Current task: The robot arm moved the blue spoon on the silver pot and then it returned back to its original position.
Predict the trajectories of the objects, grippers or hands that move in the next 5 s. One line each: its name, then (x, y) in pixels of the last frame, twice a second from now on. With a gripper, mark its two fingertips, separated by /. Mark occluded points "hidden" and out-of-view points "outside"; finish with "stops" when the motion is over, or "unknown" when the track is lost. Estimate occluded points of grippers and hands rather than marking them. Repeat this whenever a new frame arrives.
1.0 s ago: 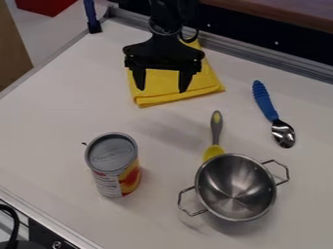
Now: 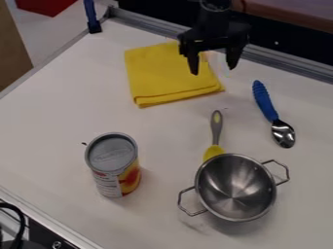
blue-handled spoon: (273, 114) (273, 114) (273, 114) (273, 114) (273, 114) (272, 116) (269, 122) (270, 109) (244, 126) (235, 144) (236, 162)
black robot gripper: (195, 74)/(231, 69) (228, 91)/(262, 86) (253, 106)/(287, 100) (255, 112)/(287, 106) (255, 113)/(284, 108) (258, 114)/(273, 110) (255, 119)/(271, 115) (256, 104)/(274, 101) (235, 118)/(256, 118) (228, 134)/(251, 137) (232, 152)/(254, 155)

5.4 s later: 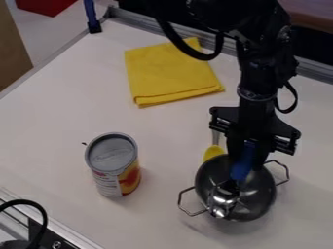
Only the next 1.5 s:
blue-handled spoon: (237, 177) (235, 188) (235, 199) (236, 204)
black robot gripper: (235, 166)/(257, 171) (232, 175)/(253, 179) (230, 182)/(254, 186) (222, 182)/(264, 192)

